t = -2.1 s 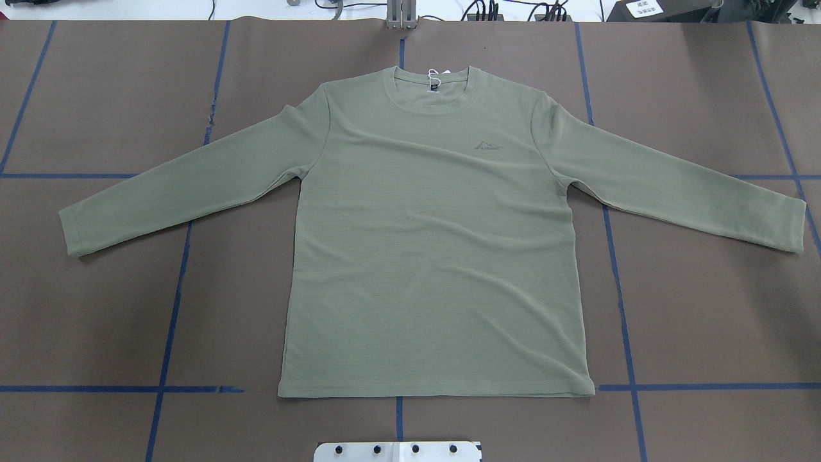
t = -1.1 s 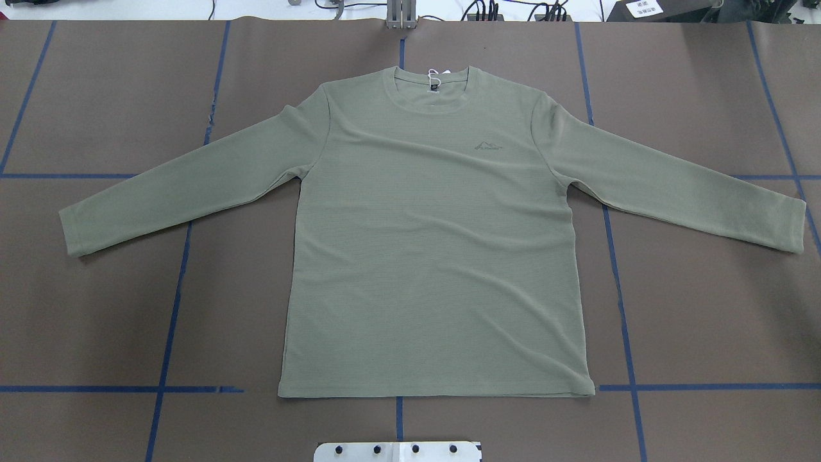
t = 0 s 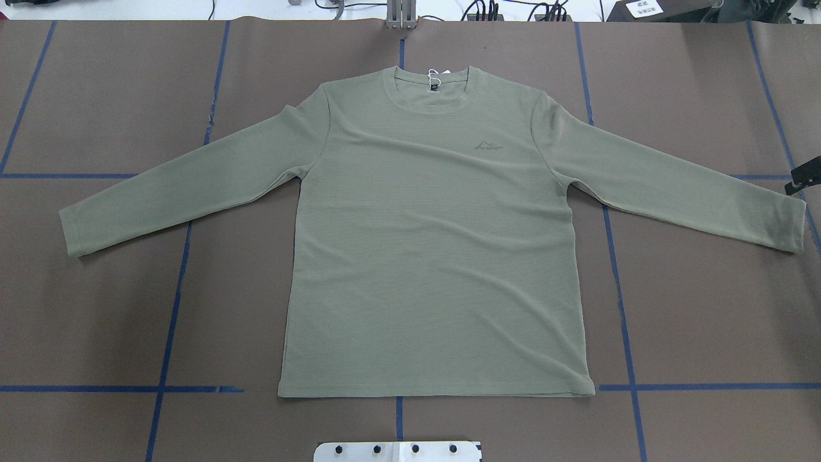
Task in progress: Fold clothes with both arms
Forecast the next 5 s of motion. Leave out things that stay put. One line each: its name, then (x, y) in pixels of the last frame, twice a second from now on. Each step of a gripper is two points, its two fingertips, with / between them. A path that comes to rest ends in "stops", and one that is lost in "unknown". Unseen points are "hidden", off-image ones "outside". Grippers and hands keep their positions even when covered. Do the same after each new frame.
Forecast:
green long-sleeve shirt: (434, 230) (434, 230) (434, 230) (434, 230) (433, 230) (423, 230) (407, 232) (401, 234) stops
robot's left gripper: outside outside outside outside outside outside outside outside outside outside/(21, 168) (22, 179)/(61, 177)
robot's right gripper: (787, 192)/outside (774, 207)/(815, 210) (775, 208)/(797, 210) (782, 205)/(784, 205) (773, 190)/(775, 190) (668, 162)/(670, 163) (451, 141)/(453, 142) (322, 143)/(324, 144) (259, 140)/(293, 156) (258, 124)/(306, 151) (395, 137)/(439, 167)

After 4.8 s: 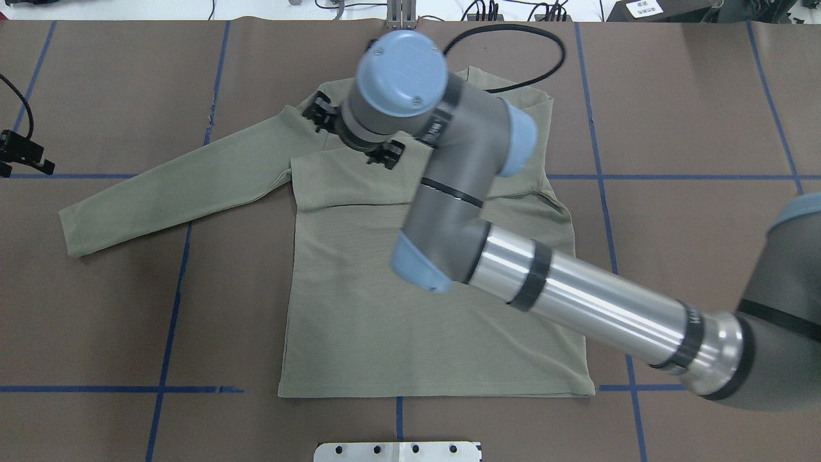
robot's left gripper: (9, 173)/(49, 171) (31, 190)/(66, 187) (50, 204)/(81, 202) (61, 212)/(86, 211) (60, 214)/(86, 213) (54, 210)/(80, 210) (58, 210)/(79, 210) (66, 210)/(75, 209) (70, 205)/(78, 205) (62, 204)/(86, 204) (60, 209)/(85, 209)
robot's right gripper: (322, 130)/(368, 158) (473, 146)/(516, 175) (499, 153)/(543, 182) (499, 154)/(543, 182) (499, 153)/(543, 181) (500, 153)/(544, 181) (502, 153)/(546, 182) (505, 155)/(548, 183) stops

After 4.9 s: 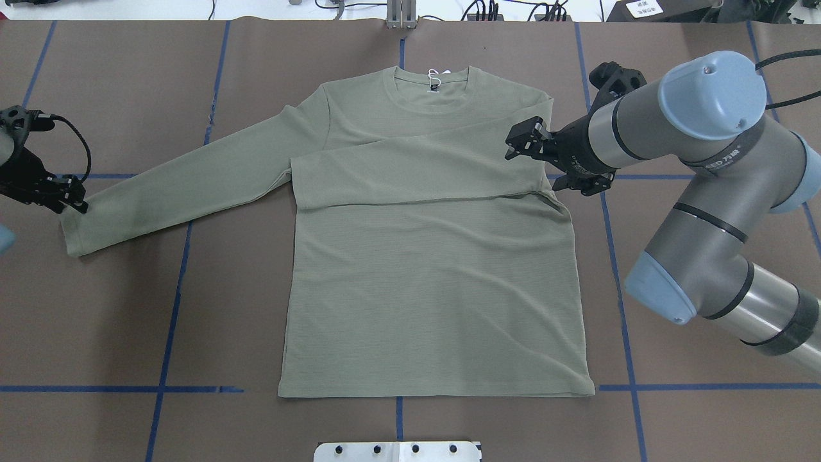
green long-sleeve shirt: (400, 234) (400, 234) (400, 234) (400, 234) (403, 234) (416, 234) (427, 237) stops
robot's left gripper: (62, 209)/(85, 209) (53, 209)/(83, 209) (52, 211)/(80, 211) (69, 211)/(71, 211) (93, 200)/(95, 200) (223, 159)/(225, 159) (392, 116)/(394, 115) (486, 124)/(491, 121) (466, 137)/(501, 114) (392, 164)/(429, 143) (355, 178)/(392, 158)
robot's right gripper: (509, 156)/(552, 184) (509, 156)/(553, 185) (510, 157)/(553, 185) (512, 158)/(555, 187) (521, 153)/(564, 182) (601, 134)/(645, 160) (681, 129)/(727, 150) (691, 132)/(737, 153) (668, 139)/(714, 161) (562, 204)/(606, 228) (520, 309)/(562, 337)

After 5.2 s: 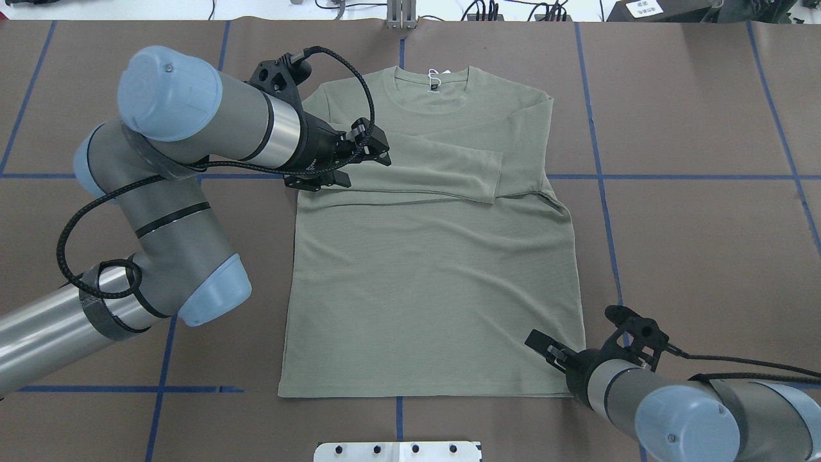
green long-sleeve shirt: (432, 239) (432, 239) (432, 239) (432, 239) (432, 239) (432, 239) (432, 239) (432, 239) (432, 239) (432, 239) (420, 252)
robot's left gripper: (351, 179)/(388, 160) (349, 183)/(386, 163) (349, 184)/(386, 165) (345, 187)/(382, 167) (338, 191)/(375, 172) (323, 269)/(361, 251) (283, 348)/(321, 334) (277, 385)/(312, 371) (272, 392)/(301, 381) (285, 388)/(288, 387) (255, 394)/(256, 393)
robot's right gripper: (531, 339)/(573, 367) (559, 364)/(601, 391) (575, 378)/(610, 399) (577, 381)/(596, 394) (582, 385)/(583, 386) (580, 384)/(580, 384) (580, 384)/(580, 385) (580, 384)/(580, 385) (579, 384)/(580, 384) (579, 383)/(579, 384) (570, 392)/(571, 392)

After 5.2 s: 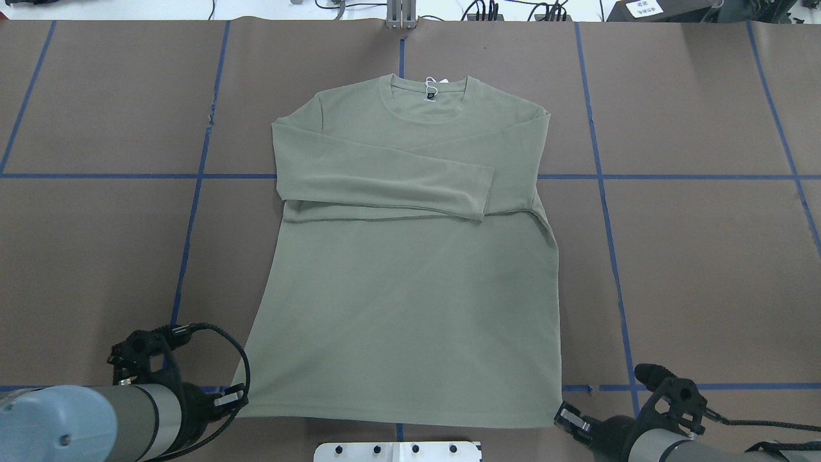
green long-sleeve shirt: (413, 259) (411, 249) (409, 239) (409, 216) (407, 196) (405, 187) stops
robot's left gripper: (234, 404)/(236, 403) (218, 434)/(220, 434) (260, 330)/(262, 329) (273, 185)/(275, 185) (272, 111)/(273, 110) (270, 92)/(271, 92) (262, 96)/(275, 92) stops
robot's right gripper: (561, 416)/(561, 416) (574, 457)/(575, 457) (581, 364)/(582, 364) (541, 221)/(542, 222) (546, 140)/(547, 141) (534, 121)/(535, 121) (526, 117)/(527, 118) (515, 144)/(540, 151) (506, 205)/(533, 224) (519, 229)/(545, 250) (527, 250)/(554, 270)

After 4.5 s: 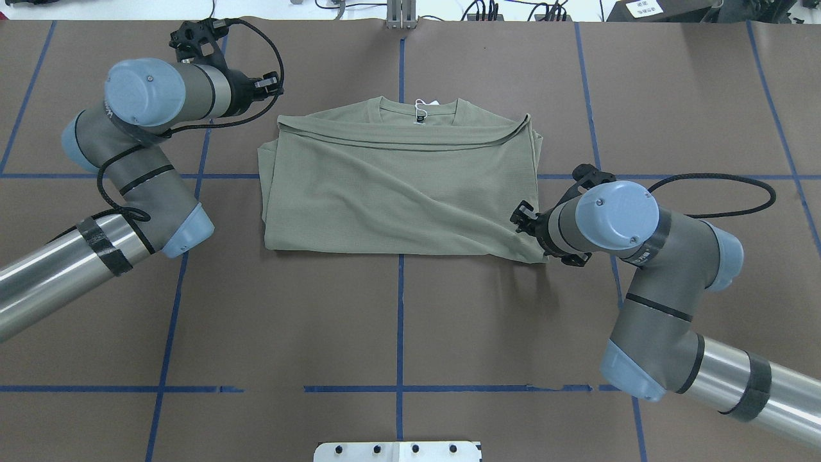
green long-sleeve shirt: (404, 182) (404, 182) (404, 182) (404, 182) (404, 182) (404, 182) (404, 182) (404, 182) (404, 182) (405, 184) (412, 196)
robot's right gripper: (519, 229)/(545, 250) (527, 250)/(554, 270) (533, 261)/(548, 273) (545, 269)/(545, 269) (542, 268)/(548, 273) (534, 263)/(555, 279) (539, 260)/(552, 270) (537, 252)/(549, 261) (536, 248)/(550, 260) (540, 248)/(541, 249) (541, 287)/(543, 288)

